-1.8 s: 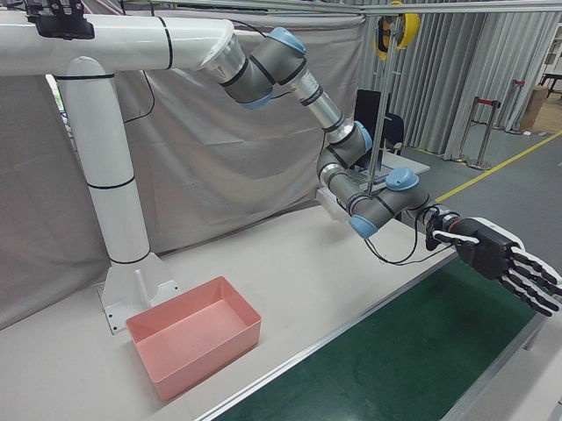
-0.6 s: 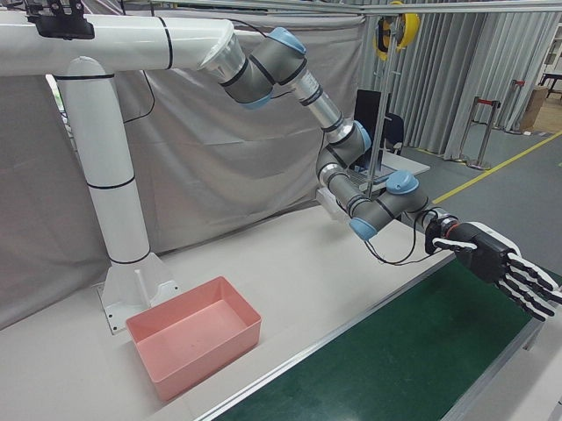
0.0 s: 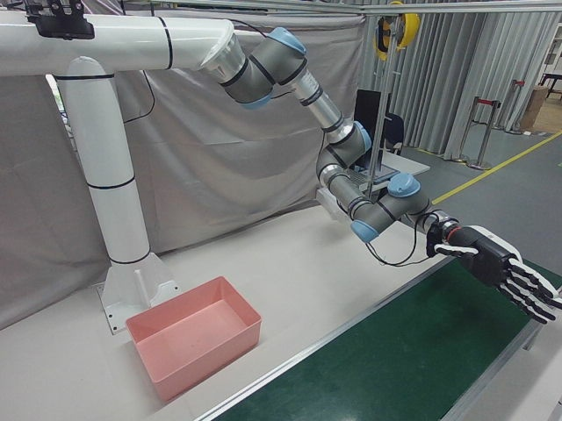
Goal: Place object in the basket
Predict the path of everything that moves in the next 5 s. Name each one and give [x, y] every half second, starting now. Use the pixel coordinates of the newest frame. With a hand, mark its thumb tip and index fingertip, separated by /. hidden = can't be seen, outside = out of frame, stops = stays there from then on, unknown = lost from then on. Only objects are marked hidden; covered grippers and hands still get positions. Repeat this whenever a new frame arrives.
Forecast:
iced tea bottle with yellow cap: hidden hidden hidden hidden hidden hidden hidden hidden hidden [218, 418] [246, 412]
five-fingered robot hand: [436, 247]/[560, 302] [437, 249]/[560, 302] [438, 250]/[560, 302] [438, 250]/[560, 302] [437, 249]/[560, 302] [437, 248]/[560, 301] [437, 247]/[560, 301] [436, 247]/[560, 301] [436, 247]/[560, 300] [436, 247]/[560, 301] [422, 257]/[548, 319]

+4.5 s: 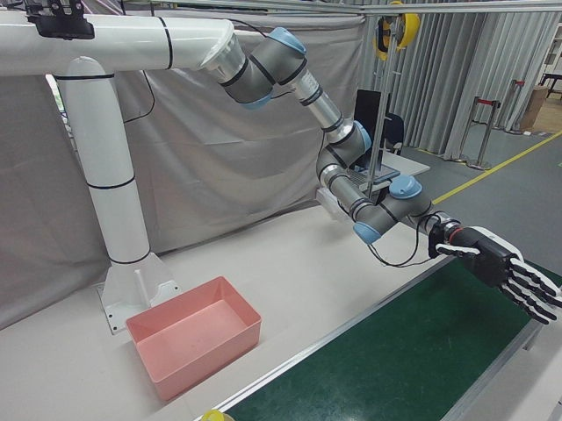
iced tea bottle with yellow cap: [217, 418] [244, 412] [272, 406] [299, 399] [318, 387] [337, 375] [356, 363] [372, 351] [387, 339] [401, 330] [390, 324]
five-fingered robot hand: [436, 246]/[560, 300] [423, 256]/[549, 318] [409, 266]/[537, 337] [397, 275]/[526, 354] [395, 276]/[523, 354] [393, 277]/[520, 355] [390, 278]/[515, 358] [381, 284]/[500, 368] [371, 289]/[486, 377] [369, 289]/[485, 376] [355, 288]/[450, 361]

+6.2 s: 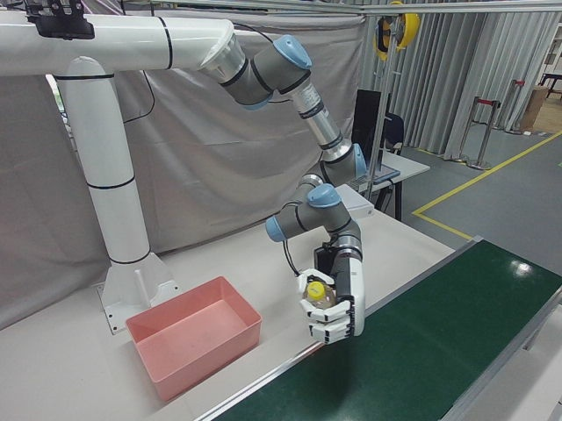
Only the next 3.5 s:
iced tea bottle with yellow cap: [320, 314] [240, 302] [197, 302] [168, 307] [178, 318] [189, 328] [193, 332] [193, 333]
five-fingered robot hand: [301, 287]/[304, 303] [223, 274]/[220, 293] [180, 274]/[175, 294] [150, 276]/[144, 299] [152, 266]/[139, 316] [153, 256]/[135, 333] [156, 251]/[137, 337] [160, 249]/[143, 335]

